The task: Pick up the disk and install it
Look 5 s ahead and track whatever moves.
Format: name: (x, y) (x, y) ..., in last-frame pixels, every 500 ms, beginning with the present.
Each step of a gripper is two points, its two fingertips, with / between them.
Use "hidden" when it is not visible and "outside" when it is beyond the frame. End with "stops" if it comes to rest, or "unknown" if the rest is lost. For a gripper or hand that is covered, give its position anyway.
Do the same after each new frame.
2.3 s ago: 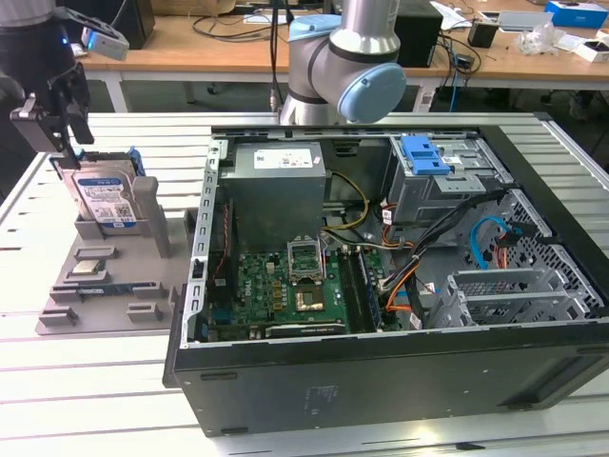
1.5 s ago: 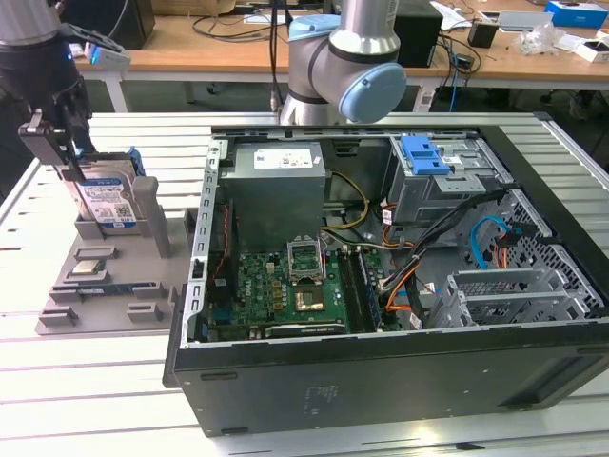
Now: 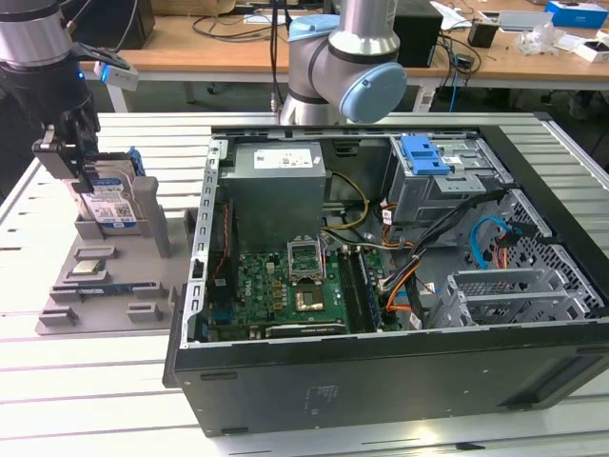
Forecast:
hard disk in blue caddy: (105, 192) (105, 191) (106, 190) (106, 190) (106, 190) (105, 190) (104, 186) (101, 181) (97, 170) (94, 159) (90, 151)
gripper: (96, 168)/(86, 191) (95, 171)/(88, 189) (95, 174)/(90, 187) (95, 174)/(90, 187) (95, 174)/(90, 187) (95, 174)/(90, 187) (93, 170)/(88, 183) (91, 165)/(86, 178) (84, 150)/(79, 162) (80, 140)/(74, 152) (76, 131)/(70, 143)

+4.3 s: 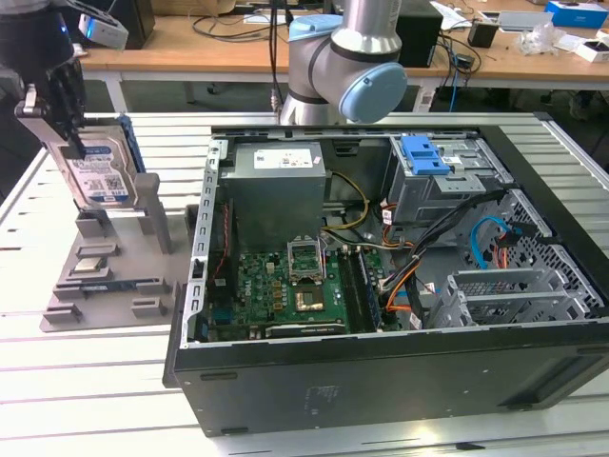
hard disk in blue caddy: (95, 163) (92, 154) (88, 146) (85, 137) (82, 127) (78, 116) (75, 106) (70, 90) (66, 77) (61, 64) (58, 53)
gripper: (81, 143)/(76, 156) (78, 135)/(72, 147) (74, 126)/(68, 138) (68, 113)/(62, 125) (63, 102)/(56, 114) (59, 91)/(51, 103) (54, 79)/(46, 91) (47, 63)/(39, 74) (42, 53)/(34, 63) (36, 37)/(27, 48) (30, 24)/(21, 34)

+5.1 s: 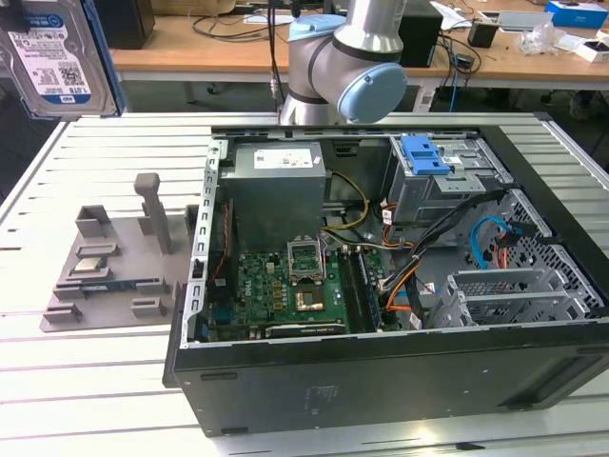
hard disk in blue caddy: (57, 51) (56, 45) (54, 39) (53, 33) (57, 28) (86, 27) (115, 27) (143, 27) (170, 27) (187, 27) (204, 27)
gripper: (29, 21)/(19, 31) (21, 3)/(11, 13) outside outside outside outside outside outside outside outside outside

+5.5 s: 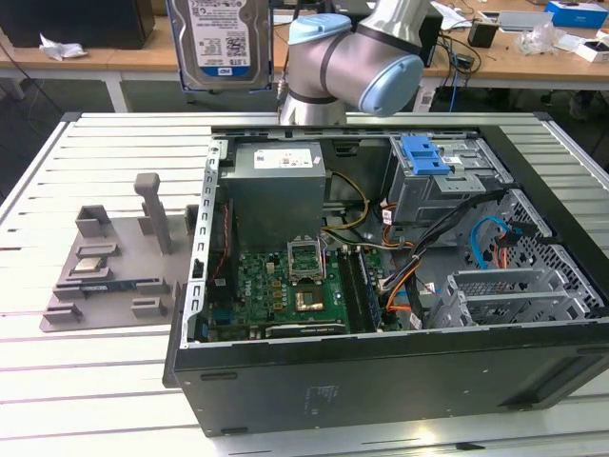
hard disk in blue caddy: (222, 27) (239, 27) (257, 27) (281, 27) (299, 27) (317, 27) (327, 31) (335, 35) (340, 42) (343, 50) (346, 58)
gripper: outside outside outside outside outside outside outside/(319, 3) outside/(325, 8) (324, 7)/(328, 17) (326, 15)/(330, 26) (328, 22)/(332, 34)

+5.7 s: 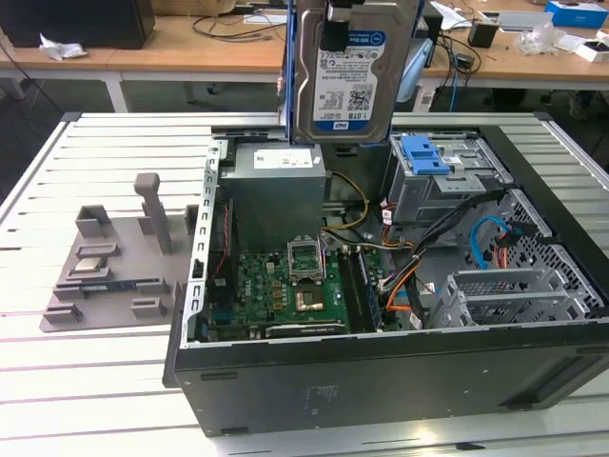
hard disk in blue caddy: (350, 70) (354, 79) (358, 89) (362, 103) (367, 116) (372, 132) (378, 152) (390, 161) (404, 167) (425, 168) (446, 168)
gripper: (330, 34)/(335, 47) (333, 47)/(338, 61) (335, 56)/(341, 71) (338, 68)/(344, 84) (341, 80)/(347, 98) (345, 96)/(352, 116) (351, 118)/(358, 141) (355, 133)/(363, 157) (378, 134)/(388, 159) (393, 135)/(404, 159) (415, 136)/(428, 161)

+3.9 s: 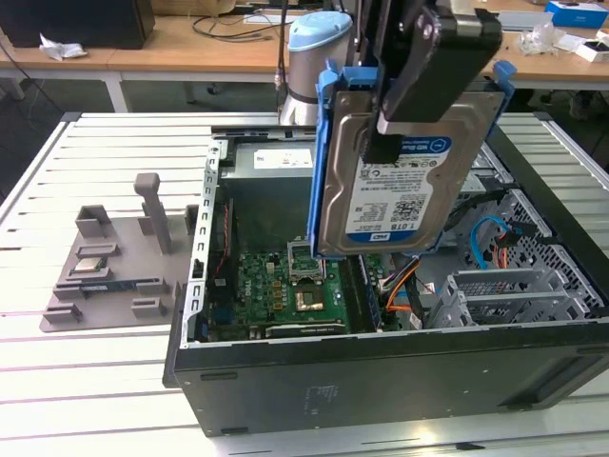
hard disk in blue caddy: (400, 167) (420, 167) (441, 168) (462, 169) (487, 176) (507, 183) (519, 190) (530, 200) (545, 213) (552, 216) (557, 216)
gripper: (373, 134)/(382, 159) (389, 135)/(400, 159) (408, 136)/(420, 160) (437, 137)/(450, 162) (468, 143)/(484, 167) (488, 153)/(505, 177) (498, 158)/(515, 183) (509, 170)/(527, 195) (525, 183)/(543, 207) (546, 184)/(565, 208) (549, 183)/(568, 207)

